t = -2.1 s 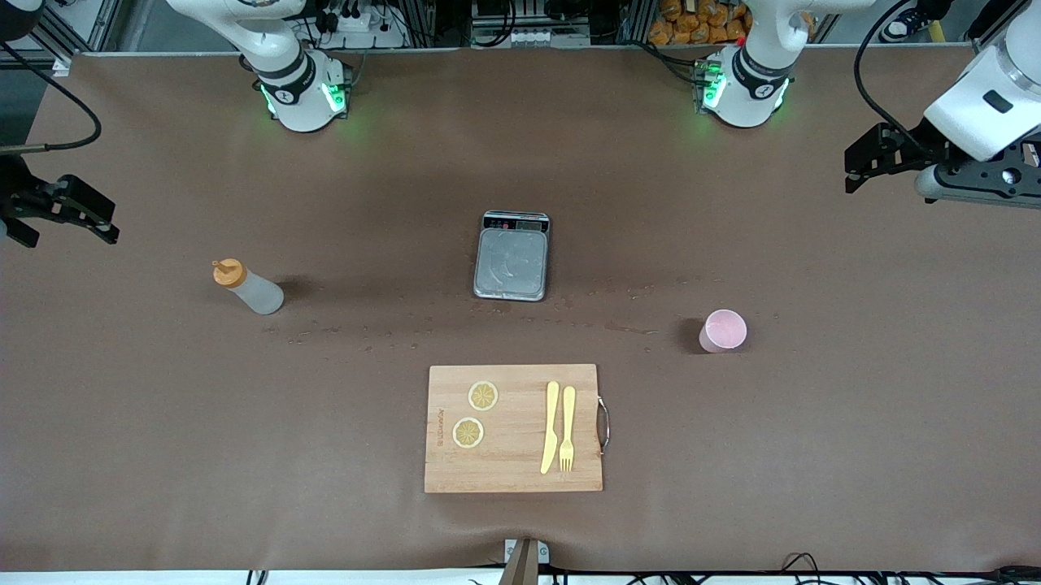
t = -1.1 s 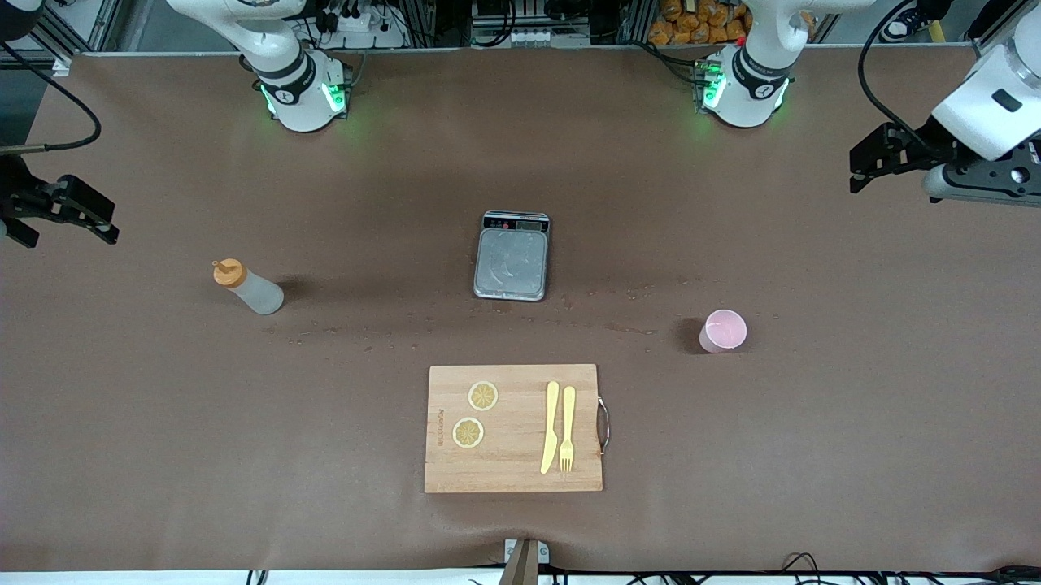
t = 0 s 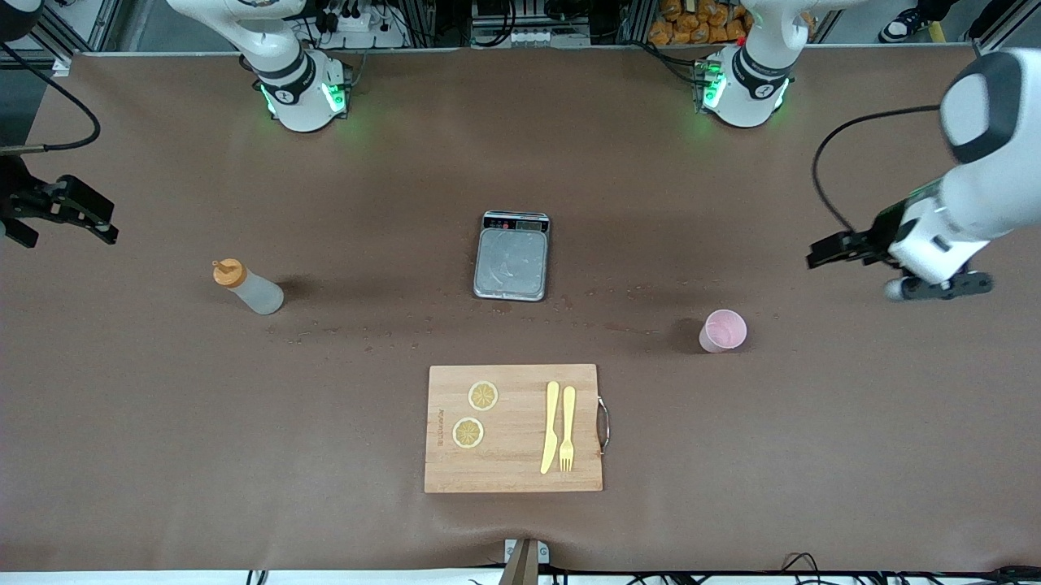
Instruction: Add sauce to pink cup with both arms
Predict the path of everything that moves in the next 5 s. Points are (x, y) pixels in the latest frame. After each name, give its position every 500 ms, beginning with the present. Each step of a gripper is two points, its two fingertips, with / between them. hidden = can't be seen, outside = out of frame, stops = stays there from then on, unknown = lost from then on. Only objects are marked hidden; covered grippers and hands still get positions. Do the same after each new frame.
pink cup: (722, 332) (722, 332) (722, 332) (722, 332) (722, 332) (722, 332) (724, 333) (716, 331) (664, 312) (577, 278) (526, 262)
robot's left gripper: (813, 263)/(863, 259) (768, 310)/(809, 297) (727, 334)/(762, 314) (717, 335)/(748, 313) (723, 330)/(754, 308) (730, 329)/(753, 312) (739, 325)/(741, 323) (746, 327)/(747, 327) (675, 304)/(675, 304) (582, 264)/(583, 264) (538, 258)/(539, 258)

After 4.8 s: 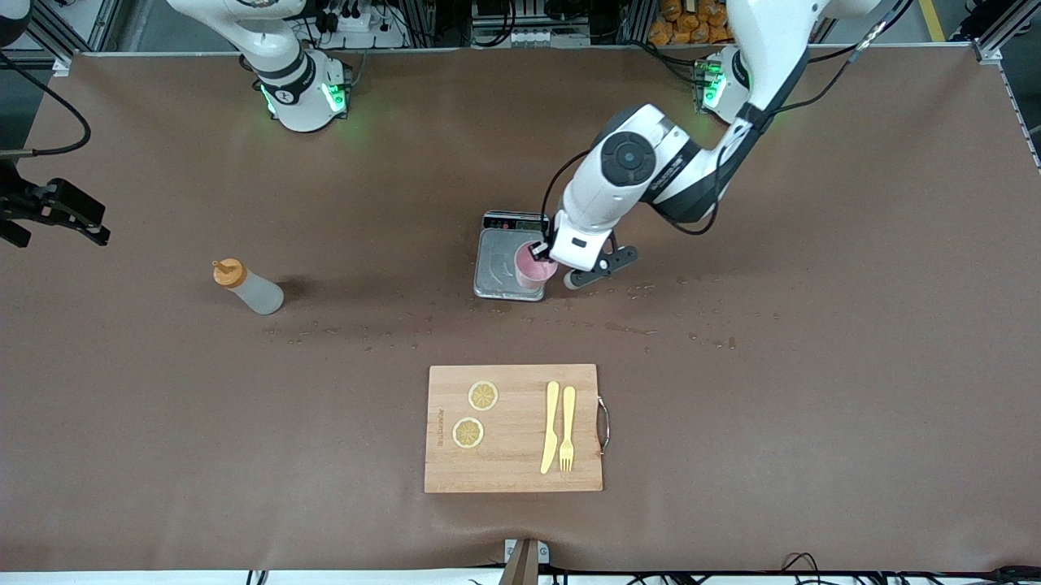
pink cup: (534, 265) (512, 257) (504, 249) stops
robot's left gripper: (548, 258)/(549, 257) (526, 250)/(527, 250) (516, 243)/(523, 240) (516, 257)/(551, 242) (588, 272)/(636, 261) (665, 261)/(721, 258) (756, 228)/(817, 233) (818, 191)/(886, 201) (839, 175)/(911, 181) stops
robot's right gripper: (30, 241)/(104, 239) (16, 234)/(86, 236) (40, 223)/(93, 231) (96, 231)/(129, 255) (120, 234)/(136, 273) (147, 240)/(154, 285) (177, 238)/(174, 282) (195, 243)/(184, 286) (235, 251)/(228, 292) (237, 258)/(229, 298) (250, 270)/(240, 309)

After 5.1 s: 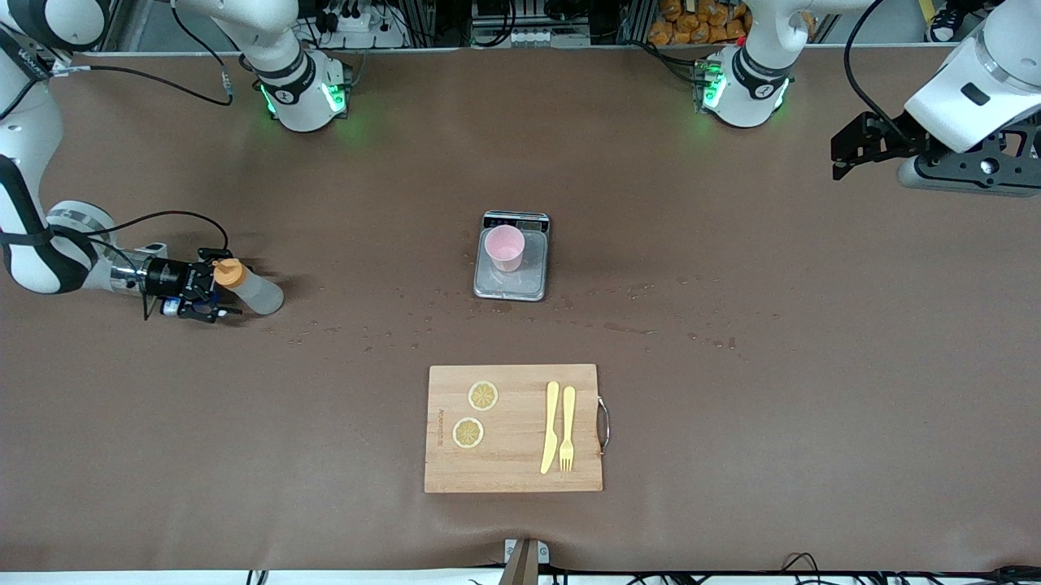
sauce bottle with orange cap: (249, 288) (249, 288) (251, 291) (261, 307) (277, 324) (299, 319) (322, 296) (344, 274) (390, 257) (405, 246) (425, 229)
robot's right gripper: (251, 271)/(241, 311) (260, 277)/(250, 314) (264, 284)/(258, 307) (276, 298)/(272, 322) (288, 322)/(286, 348) (309, 313)/(307, 342) (329, 290)/(328, 319) (334, 265)/(334, 295) (369, 247)/(368, 276) (387, 234)/(384, 261) (409, 214)/(406, 240)

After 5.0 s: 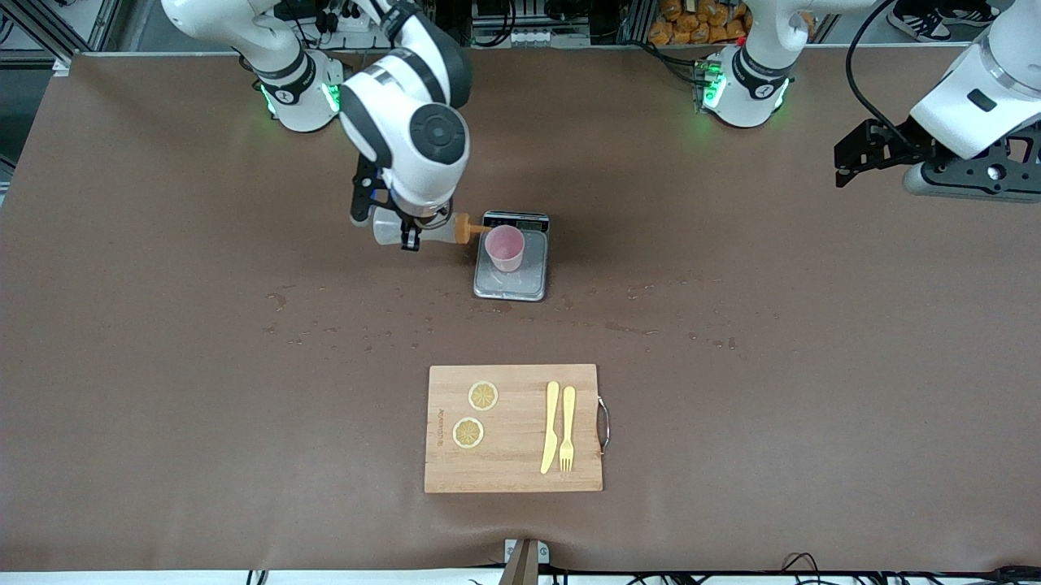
sauce bottle with orange cap: (425, 229) (426, 235) (429, 239) (431, 236) (414, 244) (381, 256) (345, 263) (309, 276) (279, 282) (253, 284) (251, 283)
robot's right gripper: (409, 215)/(406, 240) (407, 219)/(404, 244) (409, 226)/(406, 247) (410, 223)/(408, 244) (395, 232)/(393, 253) (368, 245)/(367, 268) (331, 255)/(331, 279) (295, 267)/(297, 291) (286, 278)/(289, 299) (262, 277)/(264, 295) (262, 276)/(264, 293)

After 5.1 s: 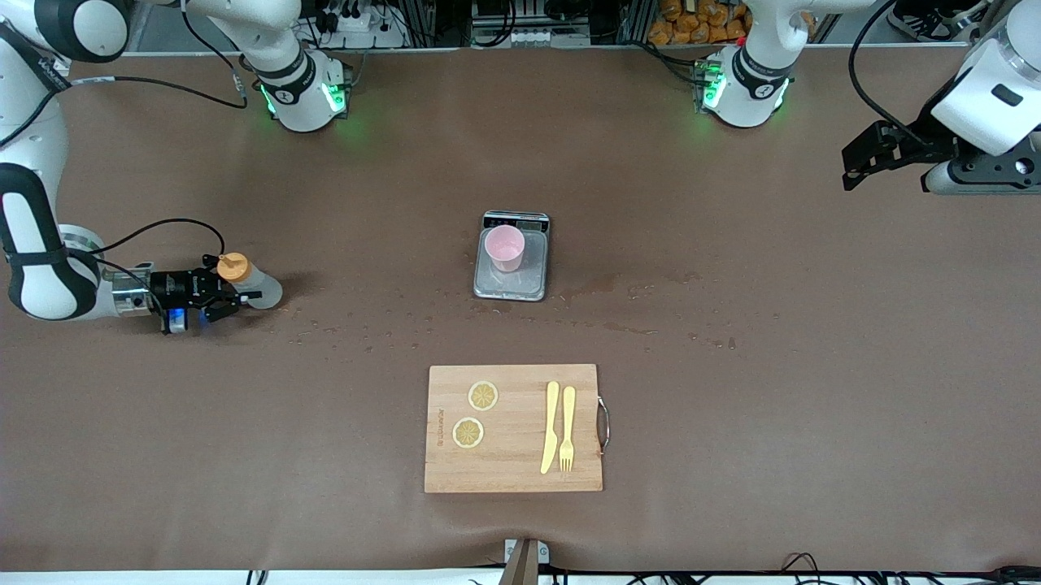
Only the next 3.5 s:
robot's right gripper: (259, 276)/(260, 293) (254, 273)/(255, 299) (216, 278)/(217, 317) (159, 289)/(174, 324) (165, 282)/(195, 309) (142, 249)/(188, 267) (67, 221)/(128, 226) (61, 235)/(126, 232)

